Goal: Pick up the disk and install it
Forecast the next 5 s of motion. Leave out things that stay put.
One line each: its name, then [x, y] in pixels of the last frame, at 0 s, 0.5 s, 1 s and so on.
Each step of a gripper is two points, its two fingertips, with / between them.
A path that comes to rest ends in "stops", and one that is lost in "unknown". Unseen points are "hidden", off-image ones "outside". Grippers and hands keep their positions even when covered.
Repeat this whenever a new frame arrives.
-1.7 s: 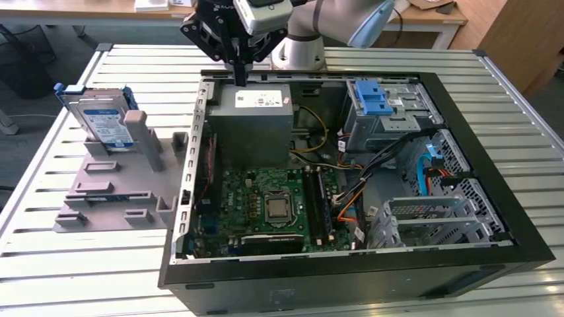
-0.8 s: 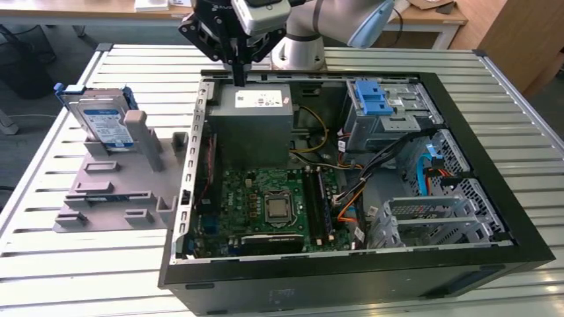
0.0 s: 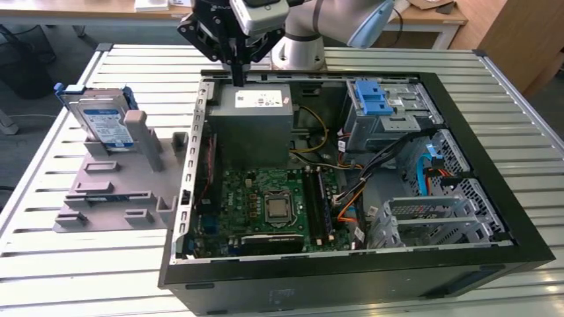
gripper: [241, 85]/[241, 85] [241, 85]/[240, 85] [239, 86]/[239, 86] [239, 86]/[238, 86] [238, 86]/[237, 86] [235, 86]/[235, 86] [233, 86]/[233, 86] stops

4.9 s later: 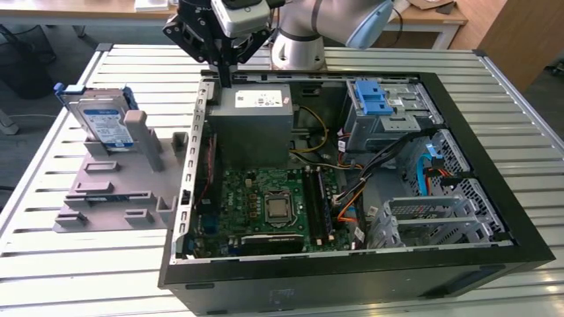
gripper: [229, 86]/[229, 86] [229, 86]/[229, 86] [229, 86]/[229, 86] [229, 86]/[229, 86] [226, 86]/[226, 86] [223, 85]/[223, 85] [218, 84]/[218, 84] [213, 84]/[212, 84] [208, 84]/[208, 84] [204, 84]/[204, 84] [201, 84]/[201, 84]

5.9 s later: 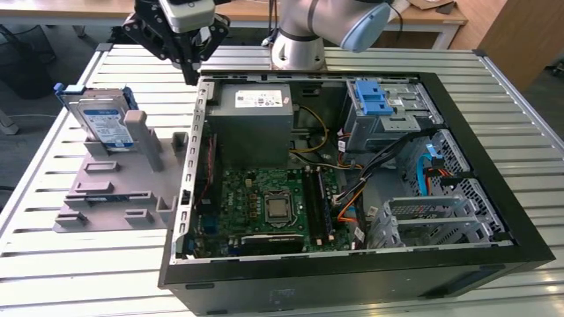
gripper: [196, 85]/[196, 85] [194, 85]/[193, 85] [189, 84]/[189, 84] [184, 82]/[184, 82] [181, 81]/[180, 81] [177, 80]/[176, 80] [174, 79]/[173, 79] [171, 79]/[170, 79] [167, 78]/[166, 78] [162, 77]/[162, 77] [158, 76]/[157, 76]

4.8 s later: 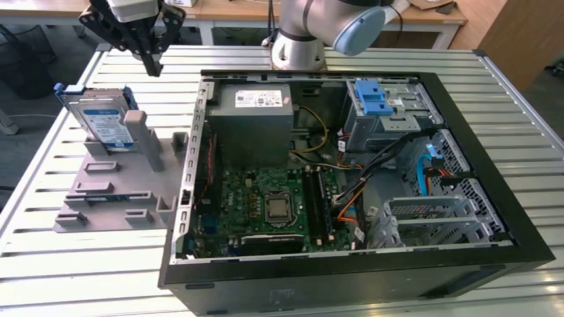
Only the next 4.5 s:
gripper: [159, 77]/[159, 77] [155, 76]/[155, 76] [151, 75]/[151, 75] [147, 75]/[147, 75] [144, 75]/[144, 75] [141, 74]/[141, 74] [137, 74]/[137, 74] [133, 74]/[133, 74] [128, 74]/[128, 74] [123, 74]/[123, 74]

